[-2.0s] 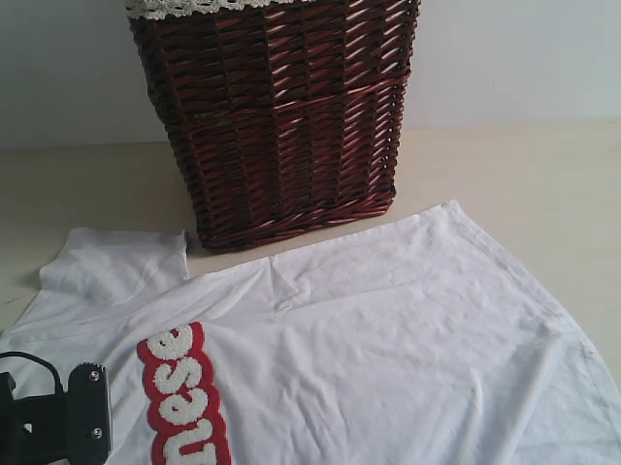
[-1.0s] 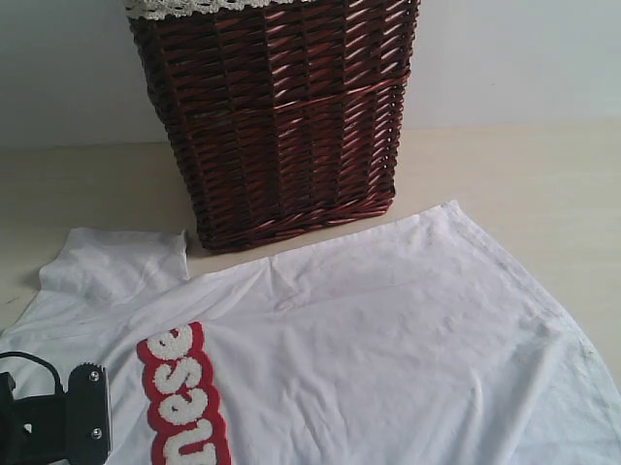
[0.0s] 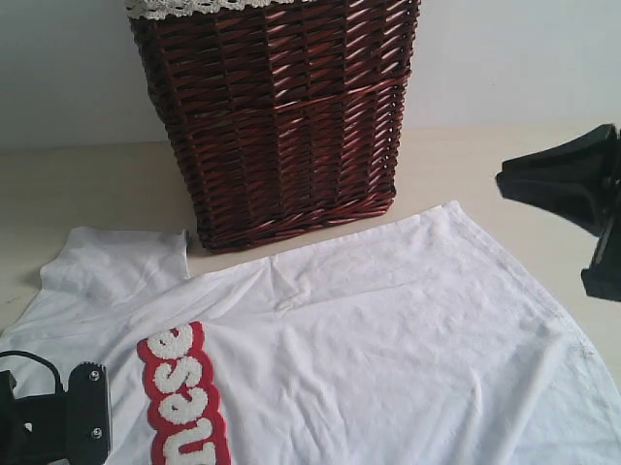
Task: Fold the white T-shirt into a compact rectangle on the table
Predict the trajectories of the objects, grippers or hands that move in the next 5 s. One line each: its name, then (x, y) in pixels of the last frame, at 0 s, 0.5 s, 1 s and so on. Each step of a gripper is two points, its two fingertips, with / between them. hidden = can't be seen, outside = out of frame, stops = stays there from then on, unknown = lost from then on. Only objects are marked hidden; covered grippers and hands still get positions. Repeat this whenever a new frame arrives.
robot's right gripper: (493, 182)/(498, 174) outside outside outside outside outside (615, 317)/(614, 316) (589, 365)/(566, 291) (588, 397)/(544, 312) outside/(563, 346) outside/(565, 339)

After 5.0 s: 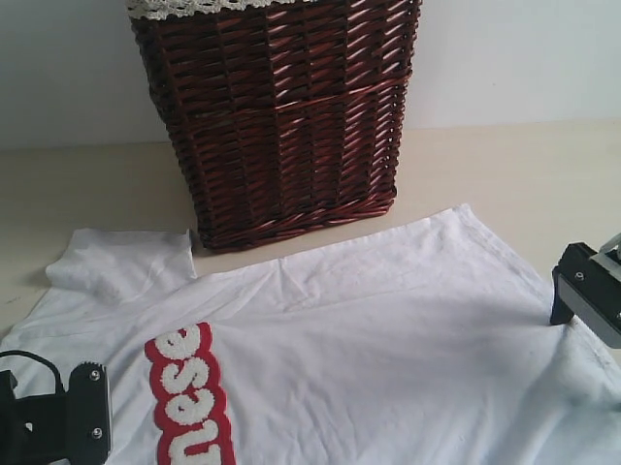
robot's left gripper: outside outside outside outside outside (89, 450)/(89, 457) stops
robot's right gripper: outside/(565, 339) (597, 402)/(545, 315) (591, 414)/(545, 330) (573, 378)/(567, 367) (567, 373)/(565, 369) (572, 370)/(570, 366) (572, 370)/(570, 366) (572, 370)/(570, 366) (572, 368)/(570, 364) (564, 355)/(563, 352) (564, 356)/(563, 352)

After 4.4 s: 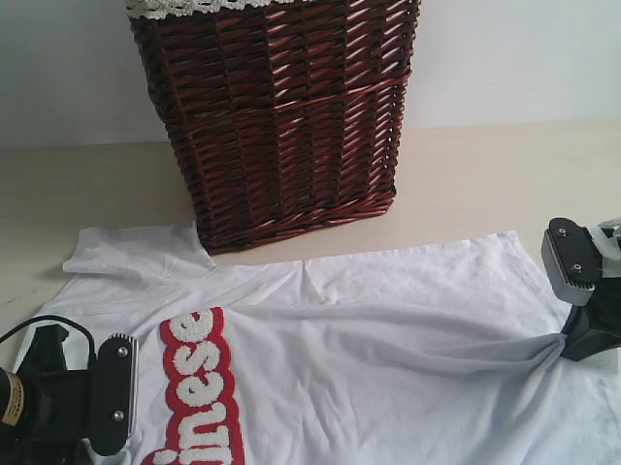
white T-shirt with red lettering: (332, 357) (332, 356) (332, 356) (329, 355) (319, 356) (308, 329) (305, 254) (302, 180) (298, 242) (331, 412) (328, 452)
robot's left gripper: (89, 451)/(88, 458) (88, 453)/(88, 459) (86, 453)/(86, 459) (76, 450)/(76, 457) (72, 366)/(72, 372) outside (10, 93)/(12, 100) outside outside outside outside
robot's right gripper: (564, 355)/(563, 352) (564, 355)/(563, 351) (564, 353)/(564, 349) (564, 338)/(564, 335) (569, 313)/(569, 309) outside outside outside outside outside outside

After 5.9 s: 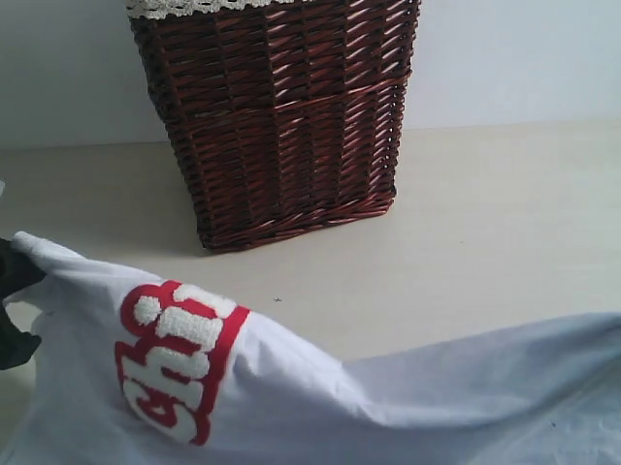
white T-shirt with red lettering: (291, 387) (296, 368) stops
robot's left gripper: (38, 260)/(42, 264) (74, 243)/(78, 247) (53, 189)/(111, 233) (17, 317)/(17, 318) outside outside outside outside outside outside (51, 374)/(54, 392)
robot's right gripper: outside outside outside (611, 398)/(612, 397) outside outside outside outside outside outside outside

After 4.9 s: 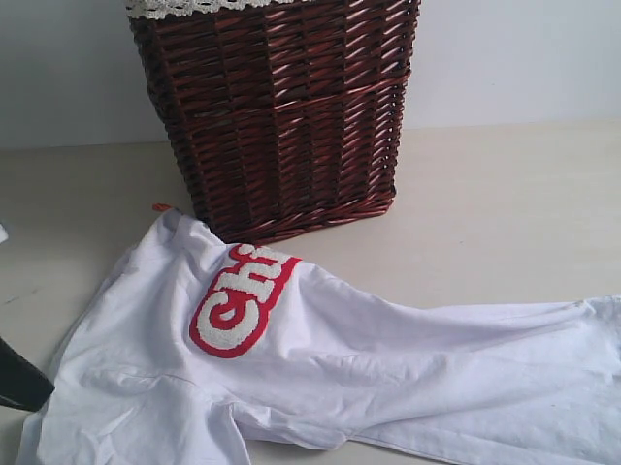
white T-shirt with red lettering: (296, 370) (296, 370) (294, 369) (288, 367) (278, 364) (278, 364) (278, 364) (278, 364) (294, 360) (322, 354) (335, 351)
robot's left gripper: (42, 389)/(45, 393) (88, 283)/(91, 288) (129, 322)/(129, 322) (88, 343)/(88, 343) (73, 283)/(73, 283) (54, 449)/outside (68, 461)/outside outside (118, 359)/(117, 361) (181, 306)/(181, 306) (169, 279)/(181, 282)

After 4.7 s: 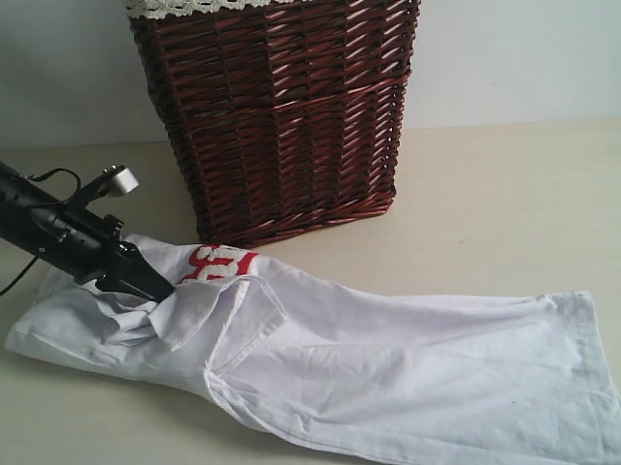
robot's left gripper: (172, 295)/(173, 295) (169, 271)/(179, 278) (174, 358)/(160, 389) (190, 293)/(194, 323) (154, 233)/(161, 241) (159, 238)/(160, 239) (163, 205)/(164, 206) (134, 218)/(155, 236) (113, 355)/(111, 364) (182, 305)/(186, 315) (144, 282)/(144, 282)

